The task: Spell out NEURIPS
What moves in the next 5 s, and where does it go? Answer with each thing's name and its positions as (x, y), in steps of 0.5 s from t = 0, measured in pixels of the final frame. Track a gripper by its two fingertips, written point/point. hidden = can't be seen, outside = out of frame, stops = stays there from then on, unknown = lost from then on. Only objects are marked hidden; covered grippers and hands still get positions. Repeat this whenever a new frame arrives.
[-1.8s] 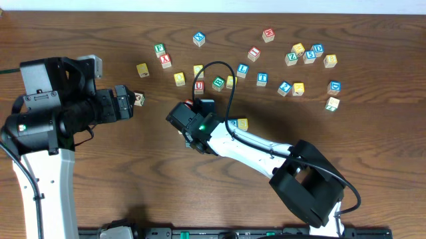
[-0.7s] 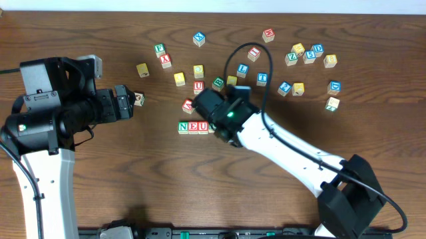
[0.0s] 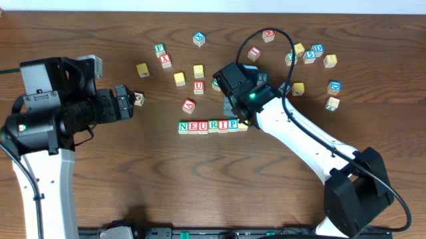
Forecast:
robot's right gripper: (239, 102)/(239, 102) (209, 107)/(209, 107) (209, 109)/(209, 109) (211, 113)/(211, 113) (214, 116)/(214, 116) (214, 118)/(214, 118) stops

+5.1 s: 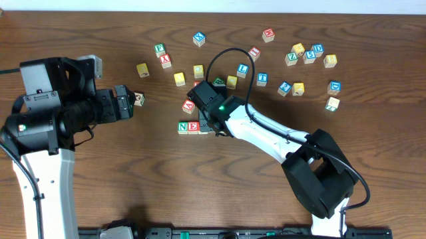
robot's left gripper: (97, 100)/(132, 96) (97, 100)/(132, 96) (97, 100)/(132, 96) (97, 100)/(132, 96) (97, 100)/(132, 96) (97, 100)/(132, 96) (97, 100)/(132, 96) (97, 100)/(132, 96) (96, 95)/(131, 92) (130, 122)/(135, 122) (160, 129)/(165, 130)
robot's right gripper: (214, 120)/(214, 120) (214, 121)/(214, 121) (215, 121)/(215, 121) (212, 117)/(212, 117) (214, 116)/(214, 116) (210, 119)/(210, 119) (212, 120)/(212, 120) (245, 99)/(276, 99) (263, 97)/(300, 97) (275, 94)/(313, 96) (276, 95)/(314, 97)

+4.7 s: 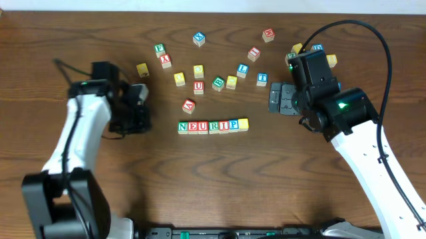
robot's left gripper: (145, 128)/(149, 128) (161, 131)/(165, 131) (162, 128)/(166, 128) (174, 128)/(176, 128) (178, 126)/(179, 127) (159, 127)/(160, 127) (129, 106)/(161, 109) (128, 106)/(160, 109) (129, 110)/(161, 113) (140, 116)/(174, 127) (137, 112)/(173, 128)
robot's right gripper: (275, 93)/(313, 96) (276, 95)/(314, 97) (275, 95)/(313, 97) (274, 95)/(312, 97) (275, 96)/(312, 98) (282, 95)/(320, 98) (301, 91)/(339, 98) stops

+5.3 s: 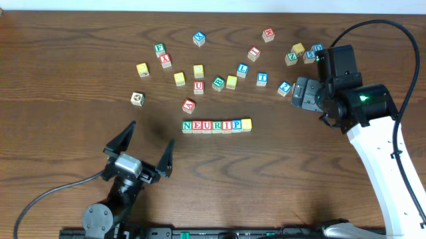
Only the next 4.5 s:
robot's left gripper: (135, 122)/(171, 138) (142, 132)/(174, 144) stops
robot's right gripper: (301, 91)/(339, 98) (301, 91)/(339, 98) (301, 91)/(339, 98) (301, 91)/(339, 98) (338, 38)/(374, 51) (330, 106)/(362, 110) (314, 128)/(349, 128) (303, 135)/(336, 136) stops

